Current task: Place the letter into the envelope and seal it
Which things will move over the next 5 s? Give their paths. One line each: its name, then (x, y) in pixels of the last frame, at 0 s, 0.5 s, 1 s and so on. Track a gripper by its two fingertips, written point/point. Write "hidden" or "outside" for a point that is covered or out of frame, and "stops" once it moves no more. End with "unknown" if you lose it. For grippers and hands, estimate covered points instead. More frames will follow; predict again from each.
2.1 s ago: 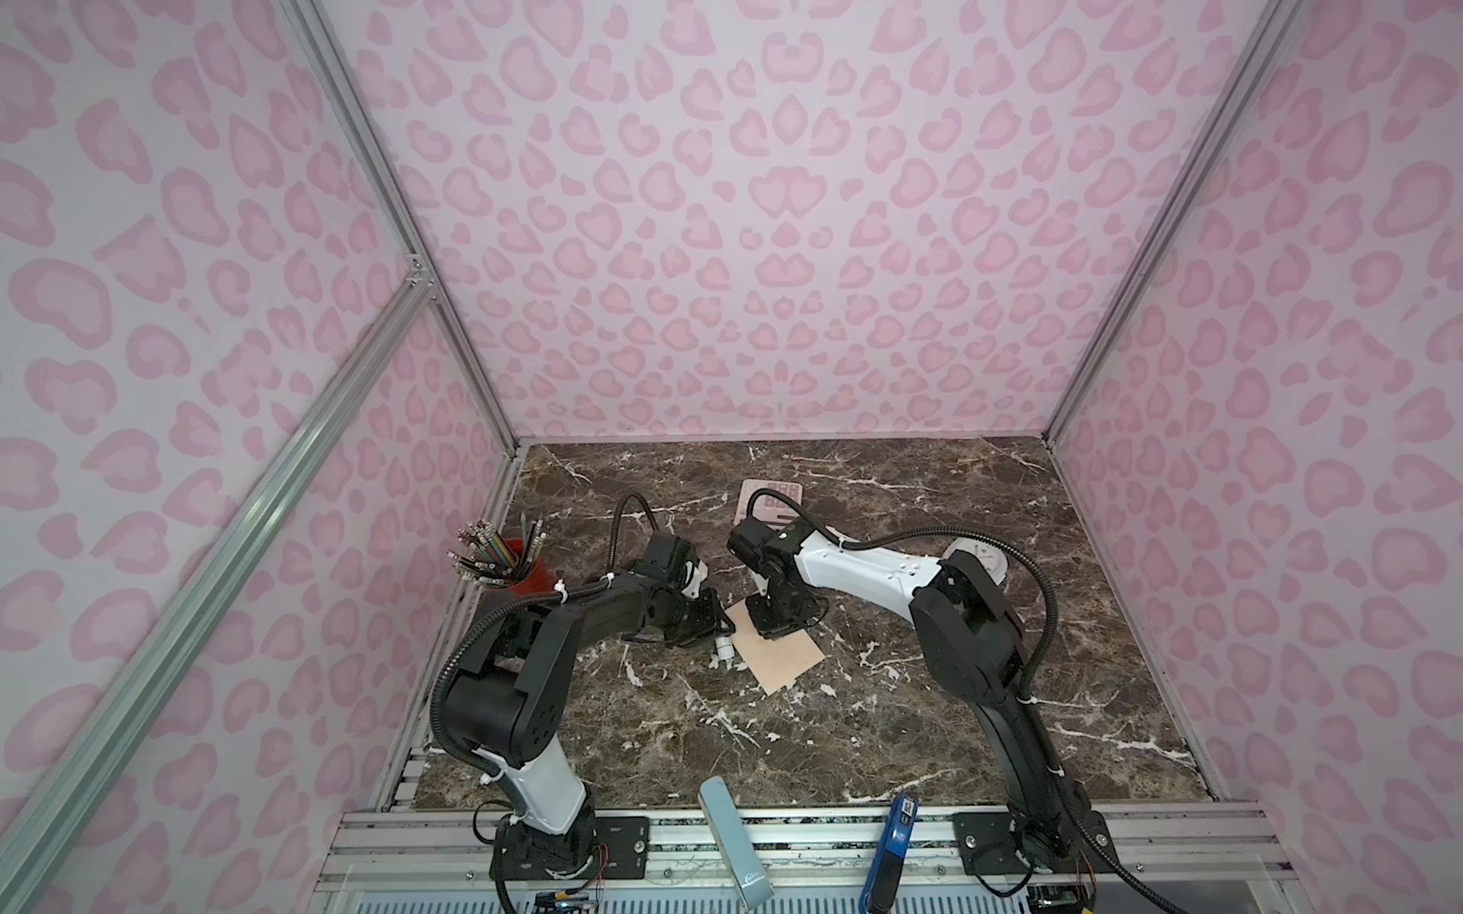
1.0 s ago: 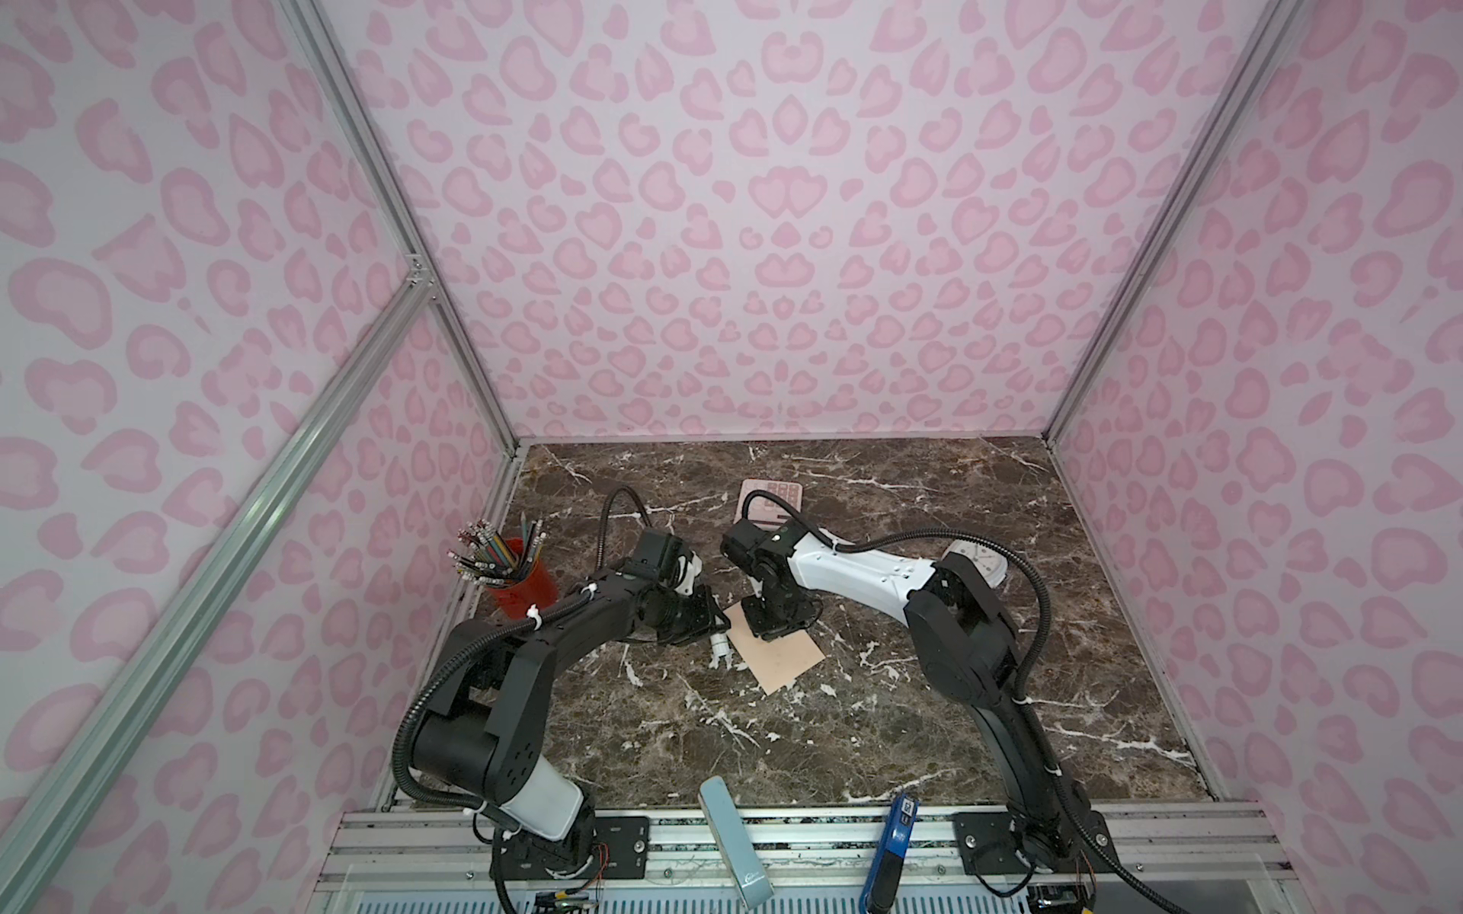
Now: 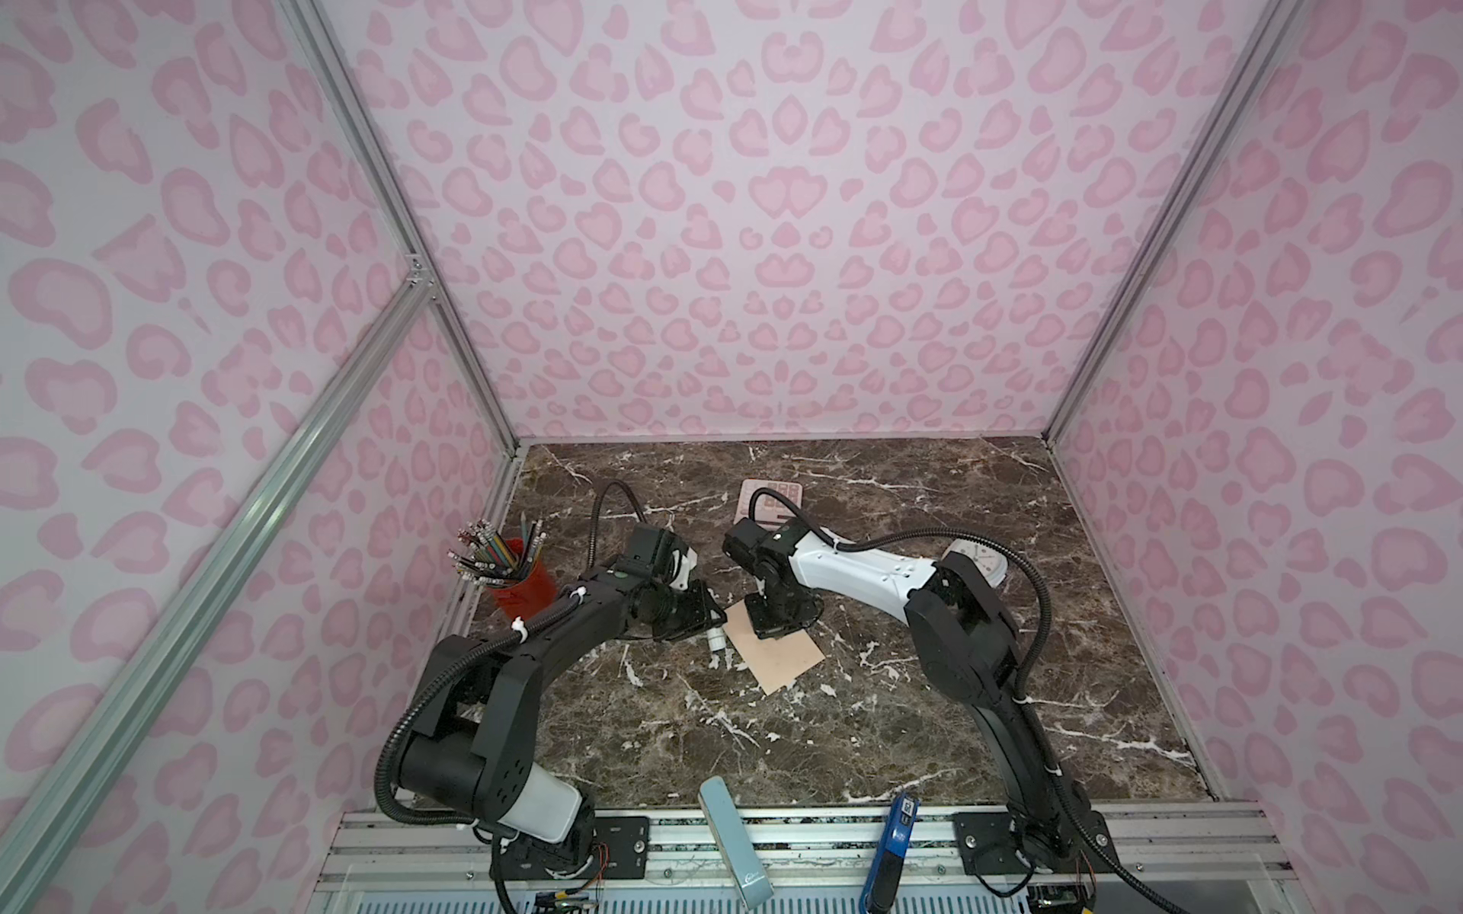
robot's right gripper: (776, 646)/(779, 645) (772, 647)/(779, 645) (767, 649)/(776, 647) (765, 650)/(776, 647) (757, 655)/(758, 655) (759, 646)/(771, 644) (767, 614)/(779, 613) (799, 603)/(806, 602) (781, 619)/(783, 619) (777, 637)/(778, 637) (775, 641)/(779, 641)

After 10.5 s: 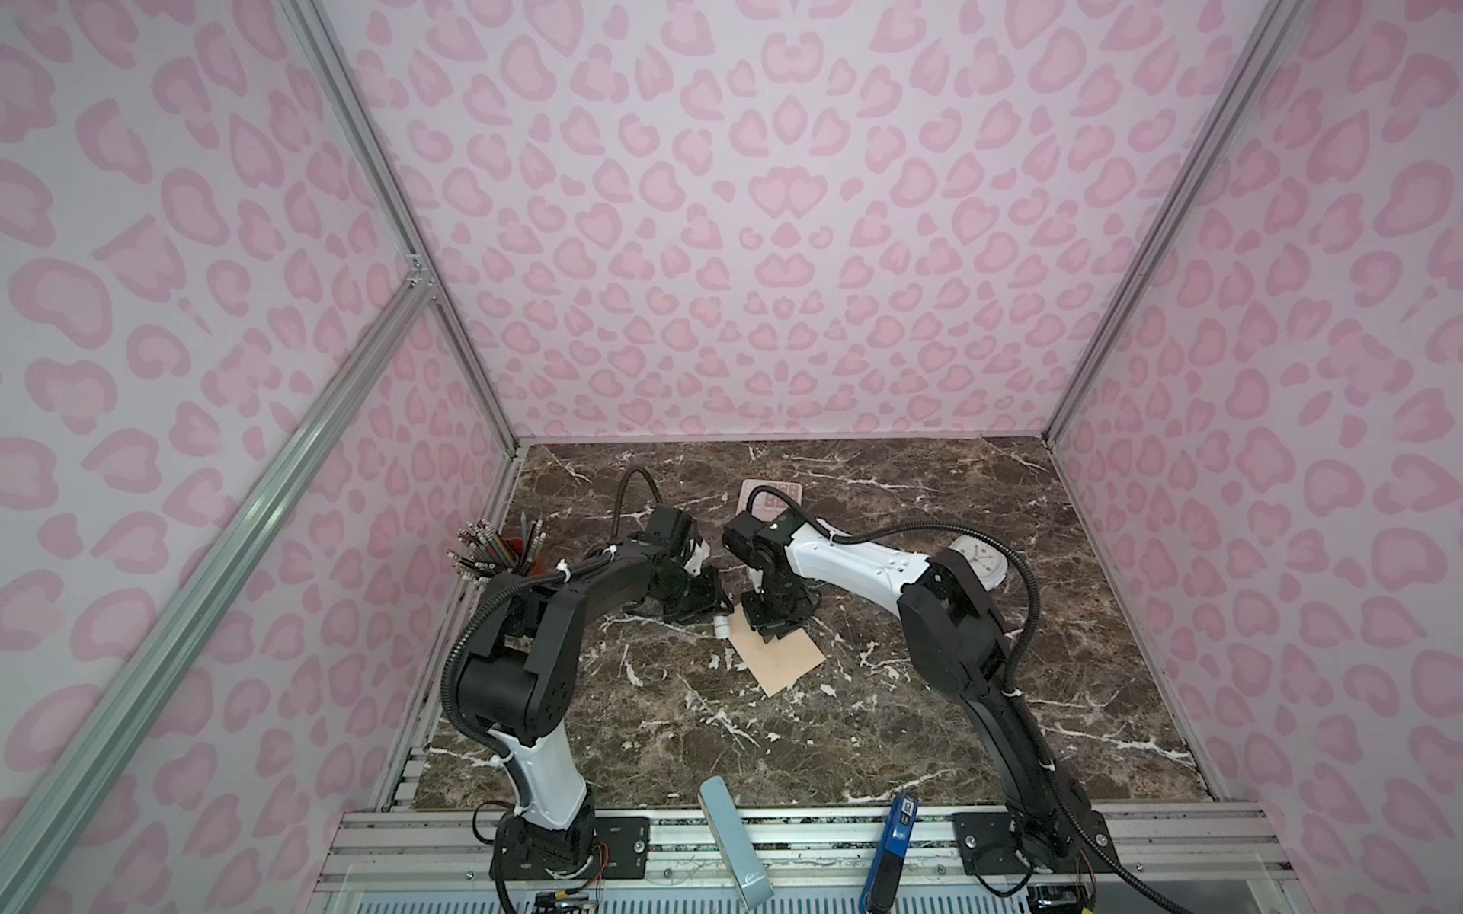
white glue stick: (720, 619) (720, 613) (719, 589) (718, 553) (761, 555) (779, 555) stops
robot's left gripper: (721, 614)/(732, 610) (721, 610)/(732, 606) (721, 581)/(732, 578) (722, 555)/(734, 553) (769, 552)/(779, 556) (790, 552)/(797, 559) (795, 560)/(801, 568) (797, 563)/(802, 572) (793, 563)/(799, 571) (782, 545)/(791, 552) (799, 567)/(804, 575)
robot's right gripper: (767, 646)/(778, 643) (764, 631)/(778, 628) (790, 602)/(804, 599) (819, 596)/(834, 592) (786, 614)/(796, 602) (771, 622)/(780, 602) (778, 610)/(787, 589) (780, 604)/(788, 585) (776, 594)/(780, 586) (776, 600)/(787, 581) (775, 607)/(781, 591)

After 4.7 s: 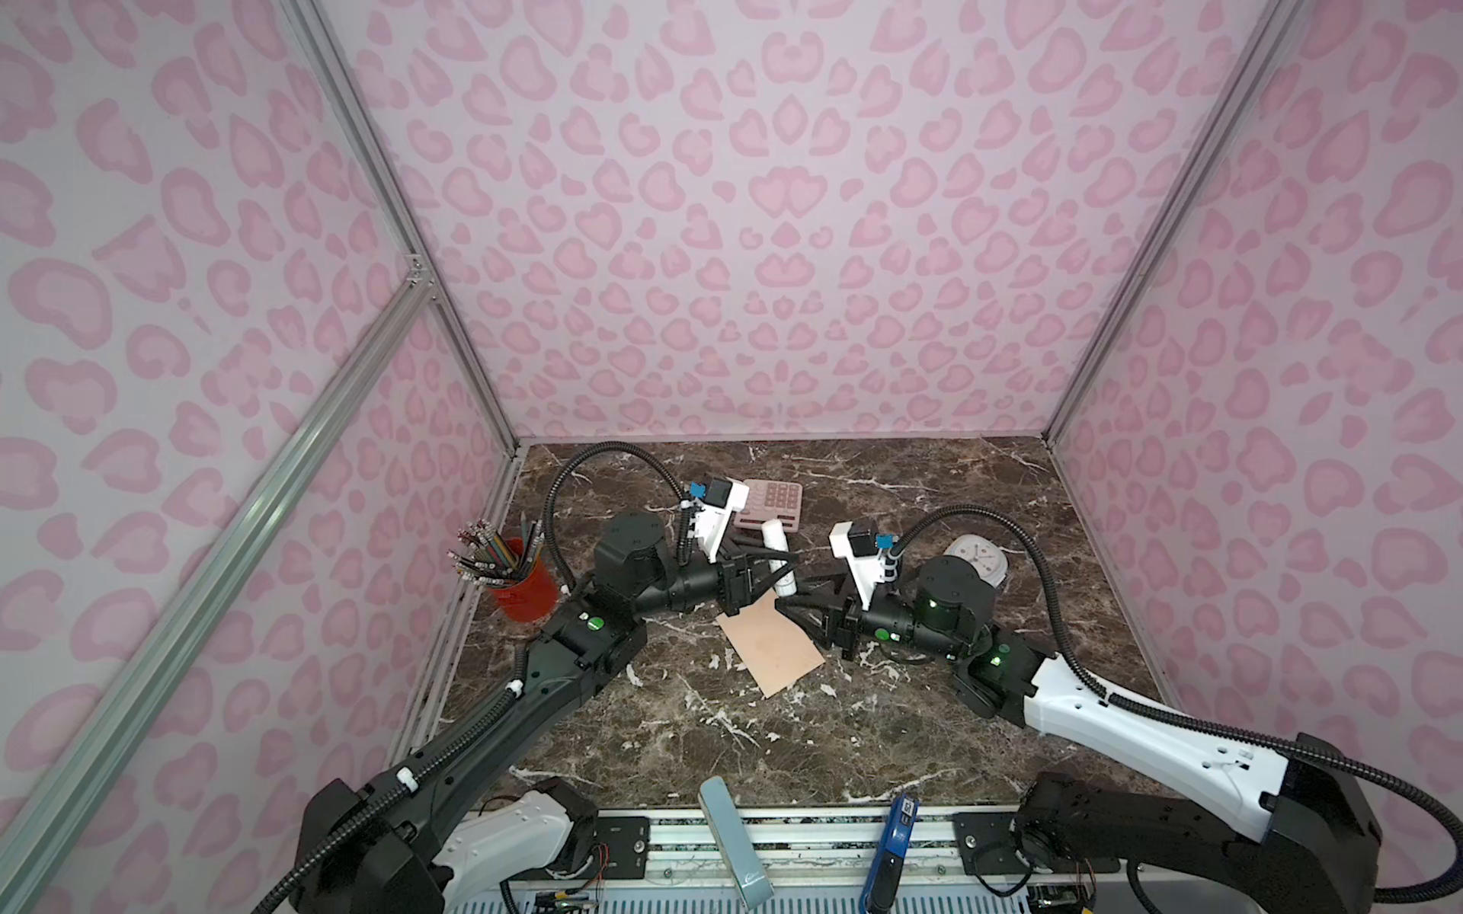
white glue stick: (779, 558) (781, 558) (783, 559) (780, 554) (780, 548) (757, 532) (751, 529) (769, 539) (787, 549) (793, 546) (805, 546)
robot's left gripper: (790, 553)/(797, 559) (799, 569)/(804, 576) (800, 566)/(805, 573) (784, 546)/(793, 551) (786, 543)/(797, 545) (763, 530)/(775, 531) (784, 524)/(791, 528) (800, 541)/(804, 550) (805, 547)/(808, 555) (808, 544)/(812, 554) (814, 538)/(822, 546)
robot's right gripper: (776, 602)/(786, 584) (776, 611)/(781, 594) (783, 606)/(786, 595) (778, 587)/(785, 579) (778, 588)/(791, 581) (782, 598)/(803, 586) (802, 602)/(819, 583) (783, 603)/(790, 582) (785, 593)/(789, 577) (789, 582)/(791, 575) (802, 579)/(809, 571)

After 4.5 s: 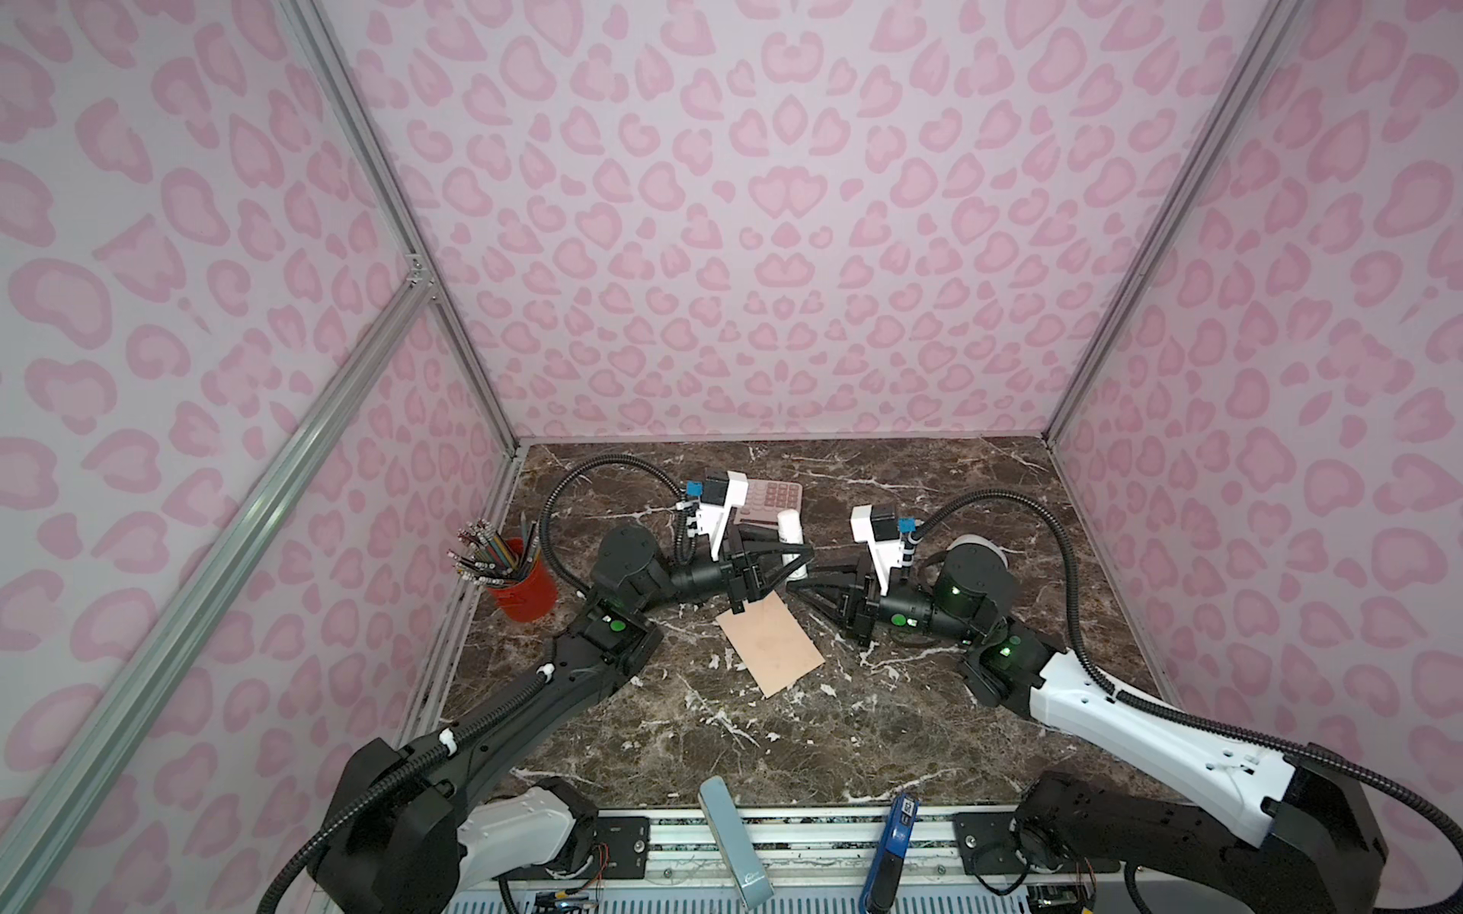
robot's left gripper: (808, 544)/(812, 554) (814, 538)/(822, 546) (815, 532)/(824, 539) (790, 529)/(801, 533) (800, 525)/(808, 532) (822, 556)/(825, 566) (825, 558)/(828, 569) (821, 545)/(827, 555) (826, 530)/(835, 537) (824, 525)/(833, 532) (790, 517)/(802, 522)
robot's right gripper: (789, 582)/(791, 575) (802, 579)/(809, 571) (804, 575)/(816, 569) (802, 585)/(829, 568) (834, 595)/(851, 577) (803, 609)/(810, 583) (801, 602)/(805, 586) (804, 584)/(809, 573) (806, 573)/(819, 564) (805, 574)/(822, 568) (820, 587)/(840, 573)

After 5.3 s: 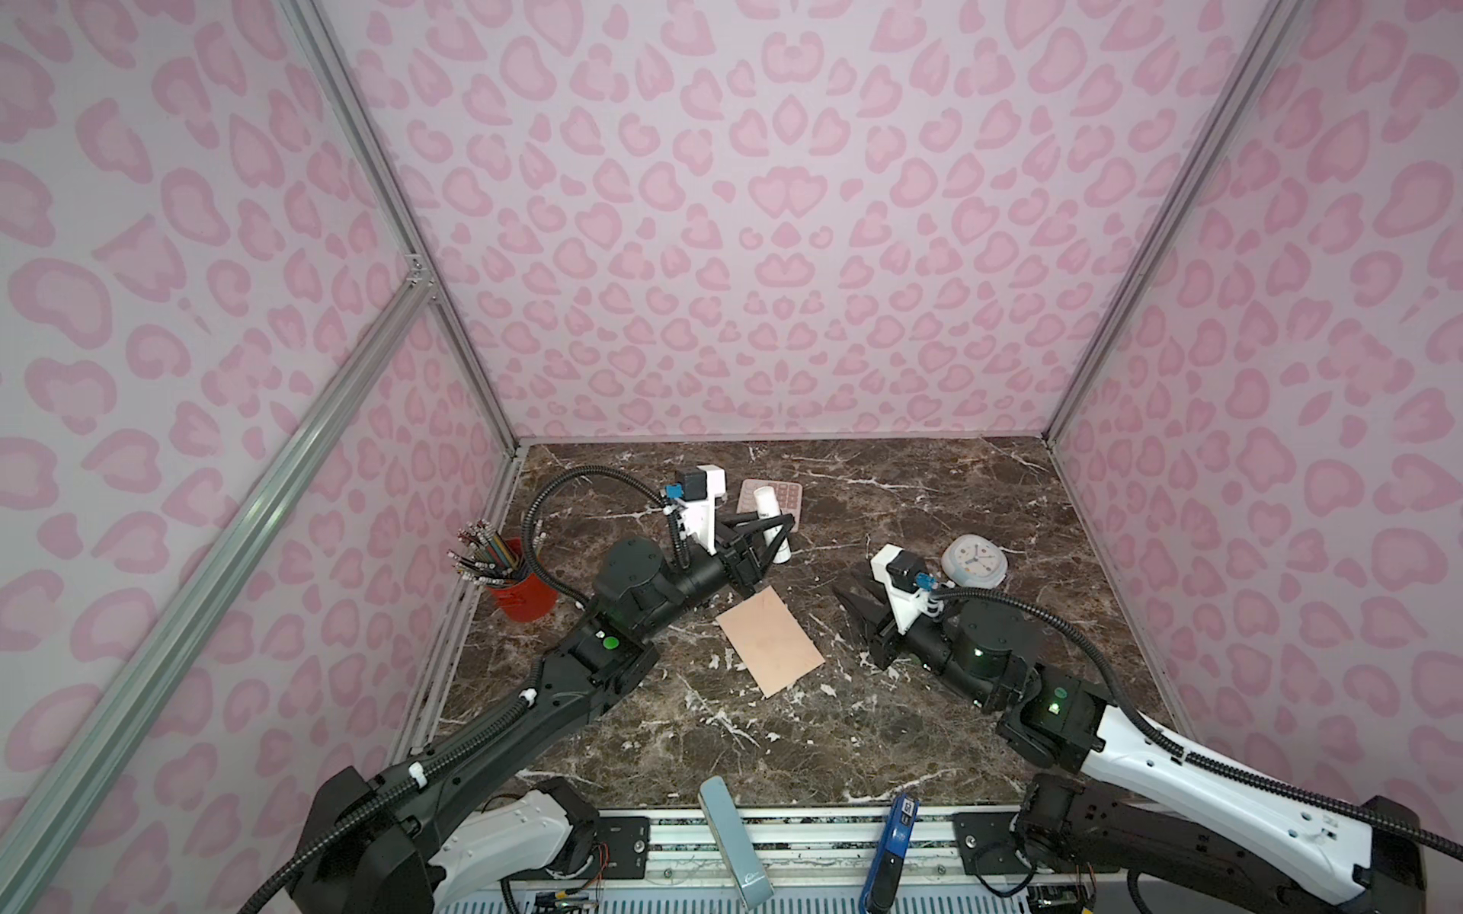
white glue stick: (773, 523) (800, 551) (804, 554) (803, 552) (798, 544) (795, 542) (779, 530) (759, 528) (766, 530) (786, 544) (788, 548)
robot's left gripper: (781, 513)/(791, 518) (817, 542)/(820, 551) (821, 550)/(822, 560) (822, 548)/(823, 558) (811, 535)/(818, 545) (807, 531)/(816, 541) (795, 523)/(805, 531) (766, 516)/(778, 521) (775, 518)/(784, 525) (802, 535)/(807, 545) (806, 540)/(809, 551)
robot's right gripper: (834, 587)/(850, 572) (796, 603)/(802, 580) (799, 600)/(802, 583) (799, 592)/(801, 580) (794, 581)/(800, 571) (789, 579)/(802, 569) (780, 587)/(795, 579) (779, 608)/(804, 591) (800, 599)/(815, 581) (791, 604)/(798, 583) (781, 597)/(786, 577)

